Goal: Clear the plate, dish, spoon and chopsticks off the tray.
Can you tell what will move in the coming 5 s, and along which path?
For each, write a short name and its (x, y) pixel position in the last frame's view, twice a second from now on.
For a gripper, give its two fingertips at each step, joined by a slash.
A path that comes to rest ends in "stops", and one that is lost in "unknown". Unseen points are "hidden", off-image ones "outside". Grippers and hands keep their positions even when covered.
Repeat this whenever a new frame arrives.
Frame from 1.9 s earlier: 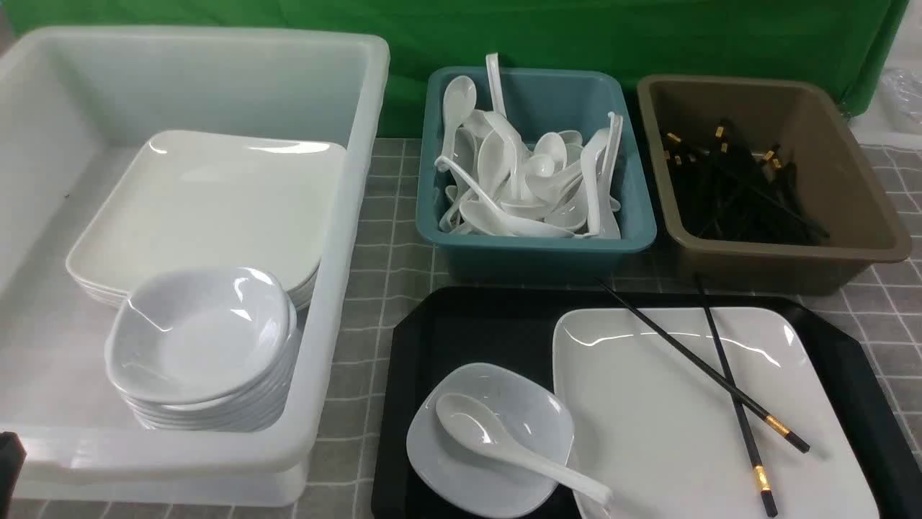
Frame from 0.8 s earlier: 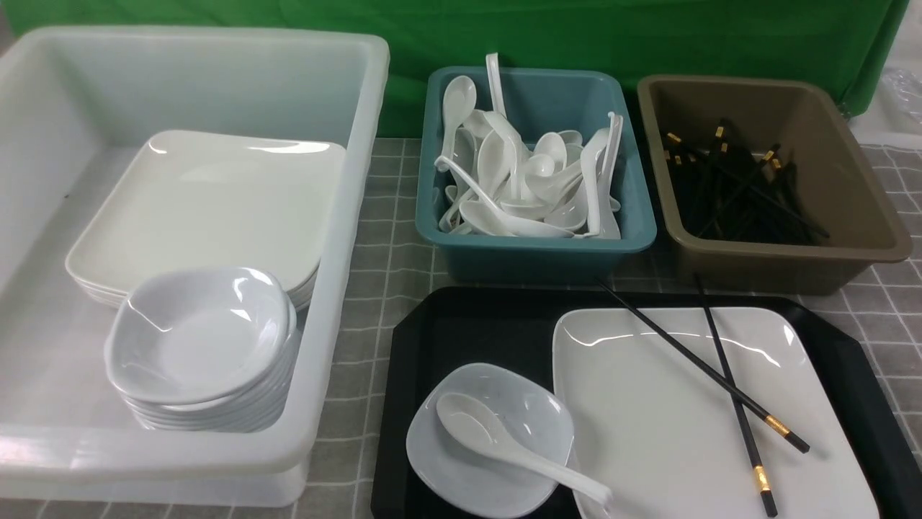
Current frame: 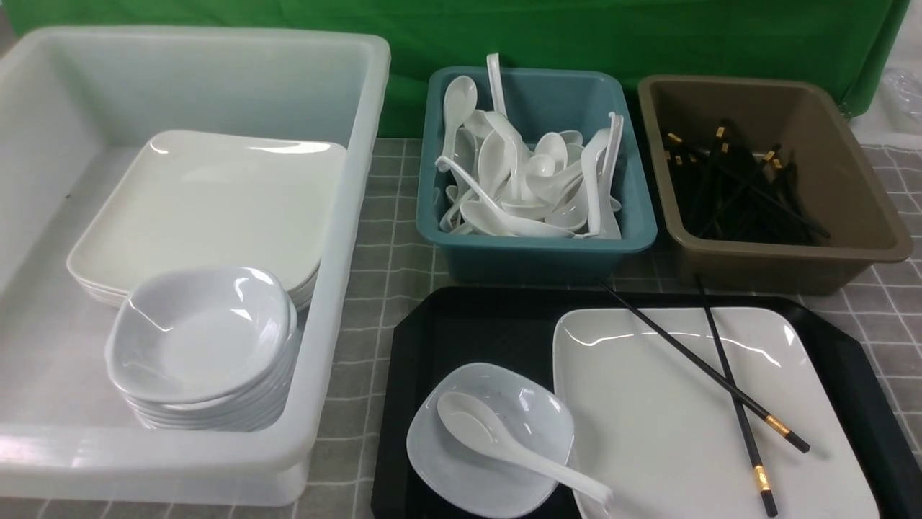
black chopstick with gold band: (710, 372) (710, 372) (710, 372) (710, 372) (727, 383) (743, 354) (770, 173) (761, 103) (721, 181) stops
black chopstick with gold band: (736, 398) (736, 398) (736, 398) (736, 398) (742, 409) (758, 389) (775, 211) (765, 128) (732, 184) stops
robot's left gripper: outside (244, 259)/(245, 259) (521, 343)/(522, 343) (560, 383)/(560, 384) (560, 383)/(560, 383) (589, 369)/(590, 369) (672, 182)/(672, 182) (676, 126)/(676, 126) (631, 205)/(631, 206) (508, 364)/(509, 365) (528, 416)/(529, 418)
robot's right gripper: outside (868, 377)/(871, 376) (741, 378)/(793, 365) (703, 408)/(762, 400) (730, 416)/(738, 415) (722, 415)/(730, 412) (803, 105)/(812, 105) (750, 103)/(759, 103) (769, 158)/(794, 159) (828, 287)/(831, 286) (767, 394)/(772, 389)

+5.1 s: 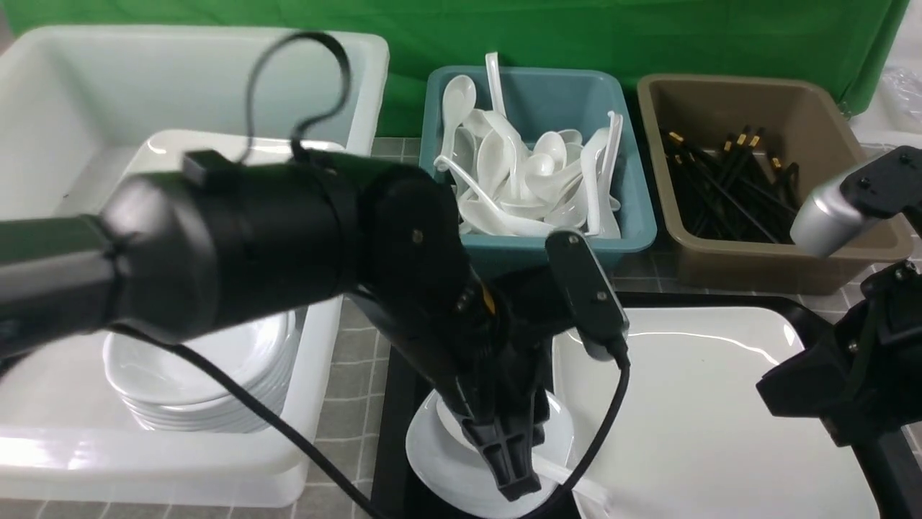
white soup spoon: (513, 447) (516, 443) (518, 374) (517, 167) (511, 27) (505, 109) (490, 176) stops
small white dish: (490, 440) (491, 444) (490, 445) (490, 445) (490, 445) (490, 445) (490, 445) (490, 438) (494, 427) (509, 452) (544, 361)
large white square plate: (706, 424) (706, 424) (706, 424) (706, 424) (706, 424) (706, 424) (706, 424) (706, 424) (708, 424) (720, 423) (725, 422)
robot's left gripper: (530, 427)/(532, 434) (519, 421)/(531, 487) (521, 427)/(527, 448) (563, 53)/(585, 66) (524, 22)/(543, 29) (507, 60)/(548, 77) (493, 244)/(494, 245) (457, 320)/(484, 343) (445, 372)/(484, 408) (462, 416)/(475, 426) (495, 315)/(499, 317)
robot's right gripper: (767, 393)/(773, 388) (765, 392)/(773, 385) (765, 393)/(773, 387) (737, 308)/(747, 304) (731, 230)/(741, 228) (740, 182)/(750, 181) (732, 221)/(742, 219) (727, 287)/(737, 282) (727, 287)/(737, 282) (728, 286)/(737, 282) (729, 301)/(737, 296)

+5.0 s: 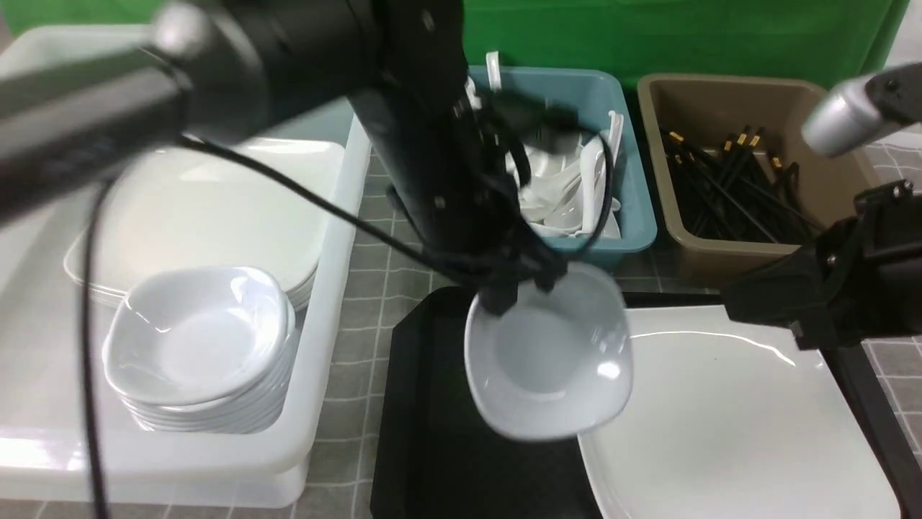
small white dish: (547, 350) (336, 151) (182, 294) (171, 331) (199, 330) (199, 327) (199, 327) hidden (199, 327) stops
large white square plate: (725, 422) (725, 422) (725, 422) (725, 422) (725, 422) (725, 422) (725, 423) (727, 425) (727, 416) (668, 342) (378, 94)
robot's left gripper: (496, 311)/(499, 313) (252, 129)/(256, 128) (98, 303)/(102, 301) (14, 294)/(87, 265) (220, 171)/(225, 171) (569, 338)/(578, 342) (546, 312)/(592, 330) (584, 339)/(610, 348) (601, 311)/(611, 314) (593, 203)/(597, 205) outside
robot's right gripper: (729, 298)/(738, 293) (547, 225)/(550, 221) (297, 243)/(300, 239) (320, 246)/(323, 243) (739, 231)/(742, 229) outside outside outside outside outside (780, 111)/(783, 109)

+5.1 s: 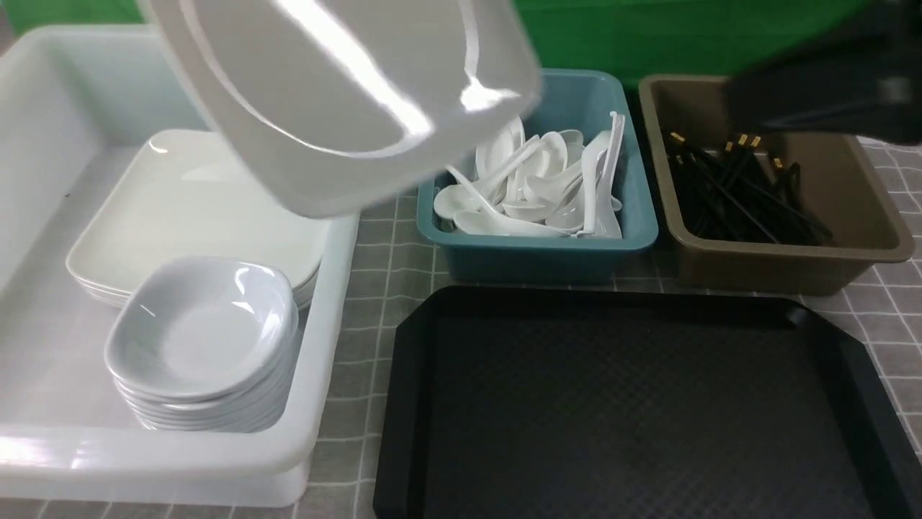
large white square plate: (334, 58) (137, 79) (162, 125) (186, 171) (206, 208) stops
robot's left gripper: outside outside (40, 171)/(42, 168) (15, 200)/(58, 165) (97, 74)/(119, 65) (341, 70)/(341, 70) (147, 377)/(148, 377) (116, 378)/(116, 378) (108, 375)/(108, 375) outside (9, 452)/(10, 452)
robot's right gripper: (746, 105)/(749, 104) (423, 78)/(427, 76) (364, 87)/(367, 85) (363, 85)/(367, 83) (498, 4)/(502, 2) outside outside outside outside stops

